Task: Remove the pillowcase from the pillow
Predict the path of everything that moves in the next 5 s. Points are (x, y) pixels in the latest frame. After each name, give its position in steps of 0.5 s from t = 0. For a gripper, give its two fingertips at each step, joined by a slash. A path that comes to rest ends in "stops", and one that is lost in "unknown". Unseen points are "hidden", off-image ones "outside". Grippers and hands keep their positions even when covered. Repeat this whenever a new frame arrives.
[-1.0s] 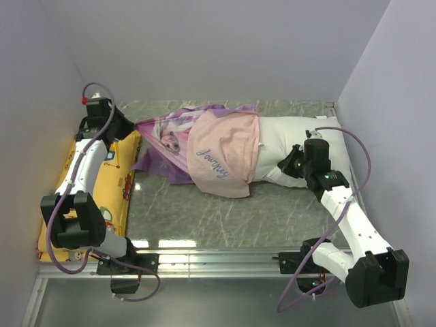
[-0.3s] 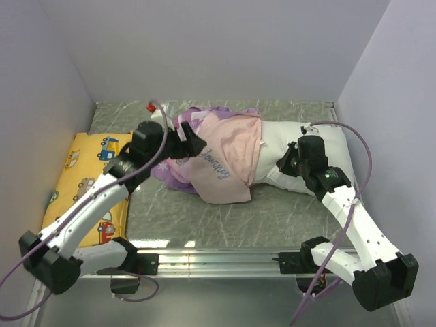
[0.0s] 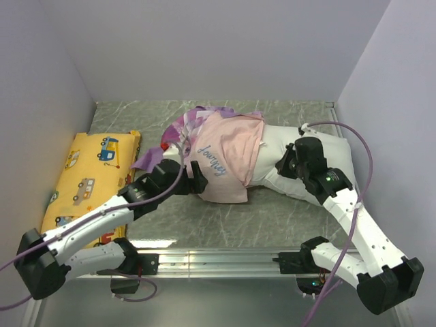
white pillow: (270, 156) (270, 160) (264, 157) (258, 153) (257, 154) (262, 160) (265, 162) (261, 154) (260, 153) (259, 153) (261, 160)
pink and purple pillowcase: (211, 151) (209, 147) (203, 147) (196, 148) (195, 149) (199, 152) (202, 154) (198, 151) (196, 149) (190, 145) (176, 142)
robot's left gripper: (185, 180)/(206, 180) (194, 163)/(195, 163) (202, 126)/(203, 126) (194, 116)/(195, 115) (211, 122)/(215, 121) (216, 128)/(224, 127) (216, 132)/(227, 131) (196, 120)/(219, 119) (182, 167)/(206, 168) (187, 152)/(187, 152) (148, 140)/(148, 140)
robot's right gripper: (278, 165)/(278, 165) (278, 161)/(278, 161) (261, 138)/(266, 138) (237, 130)/(253, 131) (244, 122)/(265, 122) (250, 155)/(271, 154) (247, 162)/(264, 161) (249, 148)/(250, 148) (242, 145)/(243, 145) (245, 148)/(246, 148) (262, 149)/(263, 149)

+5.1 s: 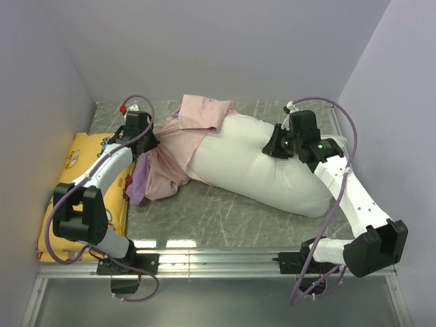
white pillow: (262, 162) (270, 165) (274, 153) (279, 155) (277, 155) (275, 161) (269, 171) (265, 157) (271, 164) (266, 167) (265, 167)
pink and purple pillowcase: (175, 144) (180, 152) (183, 151) (191, 151) (189, 150) (191, 152) (189, 160) (195, 167) (199, 168) (196, 171) (196, 171)
robot's left gripper: (154, 143)/(154, 143) (179, 152)/(179, 152) (181, 152)/(181, 152) (191, 154)/(211, 152) (199, 161)/(199, 161) (175, 154)/(175, 154) (182, 166)/(182, 166) (190, 169)/(190, 169) (187, 172)/(196, 170) (167, 172)/(180, 169) (155, 170)/(170, 167)
robot's right gripper: (265, 150)/(266, 150) (235, 149)/(257, 143) (216, 172)/(237, 163) (227, 160)/(227, 160) (236, 157)/(236, 157) (260, 155)/(260, 155) (273, 146)/(273, 146) (280, 131)/(280, 131) (243, 141)/(243, 141) (219, 156)/(234, 156) (255, 161)/(274, 160)

